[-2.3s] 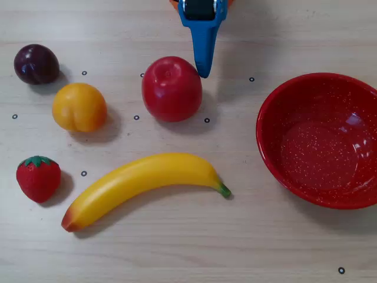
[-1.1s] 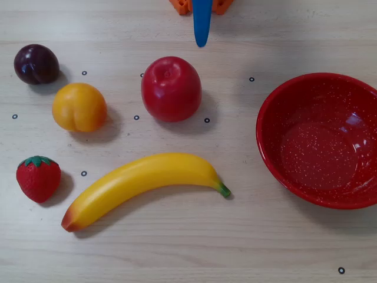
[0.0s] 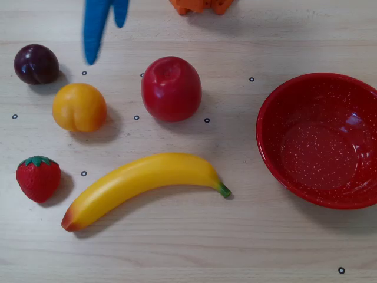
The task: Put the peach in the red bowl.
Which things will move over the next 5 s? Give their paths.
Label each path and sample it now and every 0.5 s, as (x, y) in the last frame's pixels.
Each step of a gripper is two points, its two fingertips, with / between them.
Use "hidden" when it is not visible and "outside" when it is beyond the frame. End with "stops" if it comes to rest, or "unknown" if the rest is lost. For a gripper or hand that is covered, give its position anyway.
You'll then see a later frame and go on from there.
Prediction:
blue gripper: (91, 63)/(120, 26) (33, 91)/(77, 41) (43, 113)/(80, 54) (49, 141)/(81, 76) (59, 159)/(83, 88) (63, 162)/(83, 89) (66, 162)/(84, 89) (69, 163)/(84, 89) (73, 160)/(84, 89) (79, 153)/(83, 89) (80, 148)/(82, 89)

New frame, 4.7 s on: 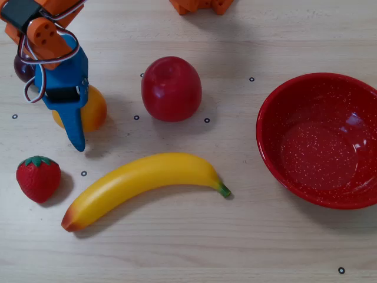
yellow-orange peach: (80, 108) (78, 112) (79, 109) (64, 85) (65, 41) (168, 18) (306, 22) (316, 69) (321, 110) (317, 129) (340, 159)
blue gripper: (81, 150)/(83, 89) (78, 146)/(81, 88) (79, 142)/(81, 86) (62, 120)/(67, 64) (59, 80)/(71, 25) (166, 48)/(170, 7) (312, 49)/(296, 9) (329, 99)/(301, 56) (345, 140)/(304, 93) (352, 135)/(306, 92) (325, 78)/(318, 71)

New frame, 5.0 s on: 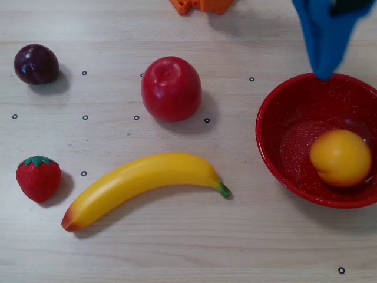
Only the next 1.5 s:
yellow-orange peach: (340, 159) (355, 141) (350, 146) (350, 146)
blue gripper: (325, 78)/(318, 71) (235, 40)/(233, 35) (209, 65)/(209, 59) (206, 76)/(206, 69)

